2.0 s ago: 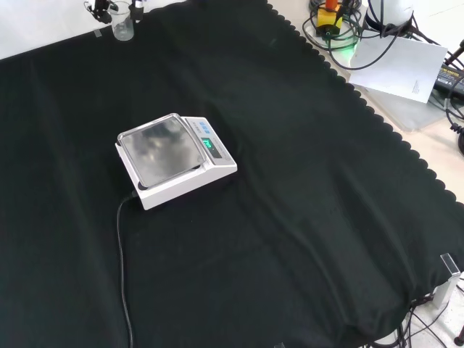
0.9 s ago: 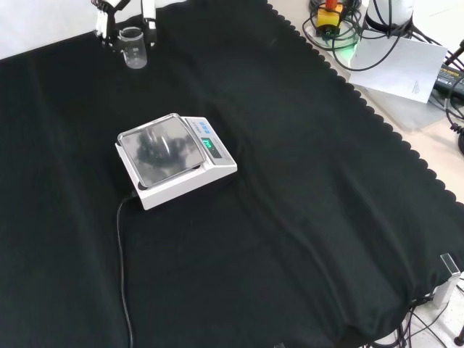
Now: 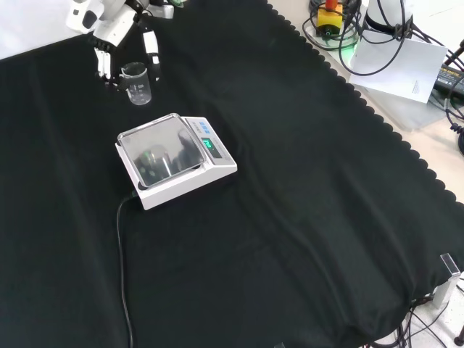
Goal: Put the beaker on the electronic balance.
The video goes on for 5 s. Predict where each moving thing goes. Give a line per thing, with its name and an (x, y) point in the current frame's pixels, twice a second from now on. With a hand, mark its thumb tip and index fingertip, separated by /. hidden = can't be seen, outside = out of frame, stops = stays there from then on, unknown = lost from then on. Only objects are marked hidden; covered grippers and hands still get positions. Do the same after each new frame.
clear glass beaker: (137, 83) (148, 94) (185, 109) (171, 109) (153, 105) (148, 103) (147, 107) (149, 115) (151, 121) (154, 127) (155, 129)
white five-fingered robot hand: (153, 75)/(125, 85) (165, 86)/(136, 95) (200, 104)/(174, 113) (188, 107)/(160, 114) (172, 104)/(143, 110) (167, 101)/(137, 108) (166, 105)/(136, 112) (167, 111)/(136, 120) (168, 116)/(139, 126) (171, 122)/(143, 133) (172, 124)/(145, 135)

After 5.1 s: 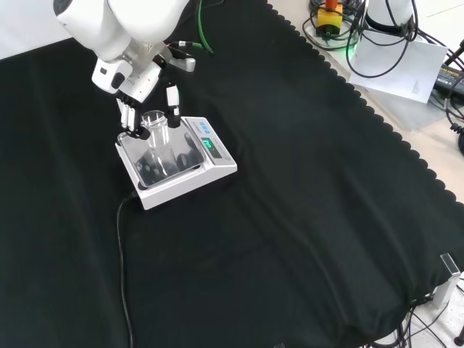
white five-fingered robot hand: (173, 124)/(146, 135) (170, 125)/(143, 137) (167, 128)/(140, 141) (168, 125)/(142, 139) (170, 124)/(145, 138) (175, 123)/(144, 141) (180, 123)/(138, 147) (183, 121)/(132, 149) (186, 120)/(133, 150) (194, 97)/(132, 126) (217, 60)/(162, 84)

